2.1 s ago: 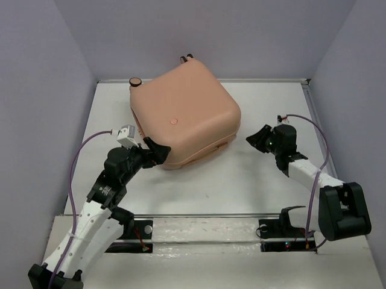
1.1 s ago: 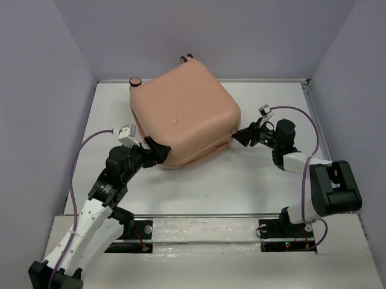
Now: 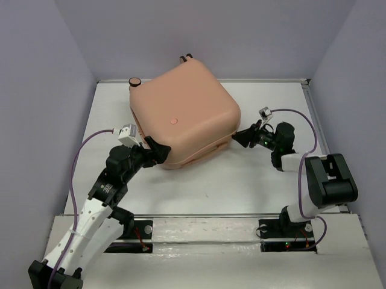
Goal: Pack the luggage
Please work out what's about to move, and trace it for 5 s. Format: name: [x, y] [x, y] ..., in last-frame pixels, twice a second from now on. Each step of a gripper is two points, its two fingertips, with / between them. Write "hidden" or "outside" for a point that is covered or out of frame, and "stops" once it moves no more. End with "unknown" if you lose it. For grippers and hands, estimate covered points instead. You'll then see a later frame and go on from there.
pink hard-shell suitcase: [183, 114] [183, 114] [183, 113] [184, 111] [189, 110] [190, 110] [190, 110] [190, 110] [189, 110] [191, 110] [196, 110]
robot's left gripper: [154, 150]/[169, 147] [154, 150]/[169, 147] [154, 150]/[169, 147] [155, 148]/[170, 144] [163, 145]/[177, 142] [161, 140]/[175, 138] [159, 145]/[171, 142] [156, 147]/[158, 146] [162, 150]/[164, 149] [168, 149]/[170, 148] [166, 149]/[167, 149]
robot's right gripper: [233, 135]/[236, 133] [233, 135]/[236, 133] [233, 134]/[233, 134] [225, 140]/[225, 140] [177, 169]/[177, 169] [165, 185]/[166, 185] [200, 168]/[207, 164] [194, 159]/[201, 154] [195, 153]/[195, 153] [190, 163]/[190, 163] [188, 166]/[188, 166]

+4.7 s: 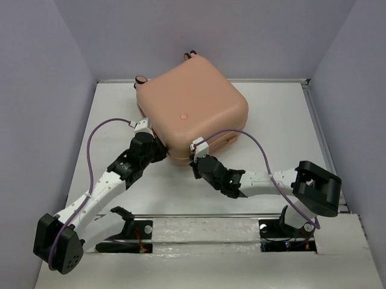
pink hard-shell suitcase: [191, 110] [199, 110] [203, 110] [203, 110] [204, 110] [203, 108] [203, 109] stops
robot's left gripper: [166, 149]/[168, 148] [175, 152]/[176, 151] [174, 134]/[188, 132] [135, 101]/[147, 89] [147, 98]/[153, 85] [145, 87]/[149, 77] [139, 78]/[144, 68] [139, 92]/[144, 83] [139, 96]/[144, 88] [120, 102]/[131, 89] [165, 146]/[166, 145]
robot's right gripper: [188, 163]/[188, 163] [188, 178]/[188, 178] [187, 191]/[187, 191] [198, 189]/[208, 182] [195, 197]/[205, 186] [198, 196]/[208, 185] [210, 190]/[221, 182] [233, 172]/[238, 171] [232, 157]/[239, 155] [225, 161]/[230, 158] [221, 166]/[228, 161]

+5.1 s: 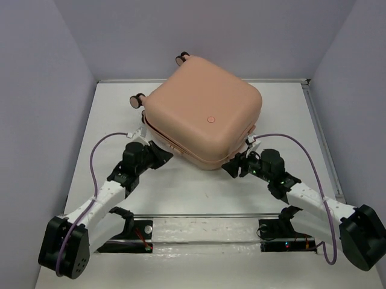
pink hard-shell suitcase: [202, 111] [201, 111] [199, 109] [199, 108] [201, 107] [202, 107] [201, 109] [201, 110] [201, 110] [195, 114] [202, 120]
robot's left gripper: [170, 153]/[170, 152] [189, 162]/[189, 162] [192, 156]/[192, 156] [193, 154]/[193, 154] [202, 152]/[202, 152] [186, 154]/[200, 153] [131, 110]/[145, 100] [135, 99]/[144, 86] [142, 90]/[145, 81] [132, 98]/[135, 90] [150, 138]/[154, 132]
robot's right gripper: [221, 165]/[228, 161] [222, 164]/[227, 161] [221, 157]/[223, 156] [222, 156]/[222, 156] [212, 165]/[212, 165] [201, 162]/[201, 162] [195, 165]/[195, 165] [196, 167]/[196, 167] [195, 168]/[195, 168] [199, 169]/[199, 169] [185, 168]/[185, 168]

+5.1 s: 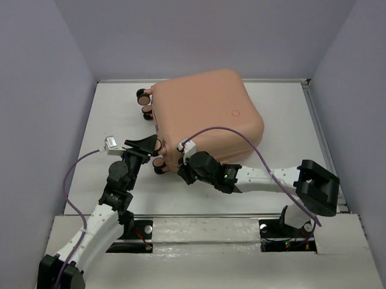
pink hard-shell suitcase: [204, 121] [221, 114] [241, 108] [236, 110] [236, 110] [236, 110] [236, 110] [232, 107] [207, 102] stops
robot's left gripper: [152, 141]/[156, 135] [188, 142]/[196, 139] [235, 140]/[244, 140] [161, 98]/[179, 95] [162, 103]/[179, 108] [174, 97]/[183, 101] [174, 97]/[182, 101] [172, 108]/[182, 110] [167, 131]/[176, 130] [175, 136]/[175, 136] [173, 139]/[178, 138]
robot's right gripper: [176, 173]/[176, 173] [204, 171]/[204, 171] [227, 161]/[227, 161] [219, 160]/[219, 160] [212, 165]/[212, 165] [214, 167]/[216, 166] [238, 148]/[250, 149] [249, 113]/[266, 119] [232, 94]/[247, 95] [251, 137]/[251, 137] [244, 150]/[251, 151]

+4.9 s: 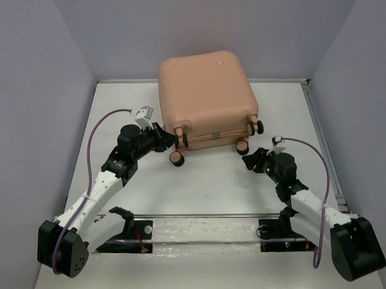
pink hard-shell suitcase: [207, 102] [207, 102] [207, 102] [207, 102] [206, 101] [206, 101] [206, 101] [211, 102] [215, 101] stops
robot's left gripper: [177, 137]/[177, 137] [166, 146]/[181, 145] [177, 147]/[192, 147] [180, 144]/[194, 143] [184, 141]/[193, 139] [184, 141]/[193, 139] [184, 142]/[193, 139] [203, 146]/[213, 143] [208, 147]/[217, 143] [211, 141]/[219, 136] [208, 146]/[217, 141]
robot's right gripper: [243, 155]/[250, 156] [243, 137]/[249, 136] [243, 132]/[250, 131] [247, 138]/[254, 139] [245, 135]/[253, 136] [243, 131]/[249, 130] [246, 130]/[246, 130] [217, 143]/[217, 143] [191, 152]/[191, 152] [179, 163]/[191, 158] [204, 156]/[218, 151]

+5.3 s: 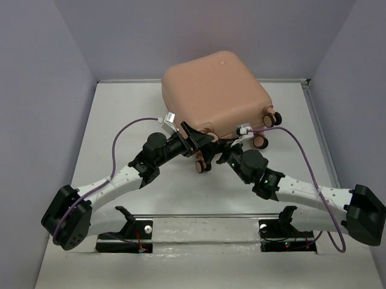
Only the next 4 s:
robot's left gripper: [205, 143]/[213, 136] [204, 143]/[212, 136] [177, 146]/[184, 145] [190, 151]/[197, 151] [191, 144]/[195, 143] [188, 144]/[188, 144] [181, 136]/[181, 136] [129, 127]/[146, 117] [122, 147]/[140, 144]
robot's right gripper: [201, 142]/[218, 138] [200, 142]/[211, 139] [199, 140]/[211, 135] [198, 140]/[210, 134] [196, 141]/[207, 135] [199, 141]/[210, 135] [205, 147]/[215, 141] [195, 154]/[196, 154] [222, 165]/[236, 151]

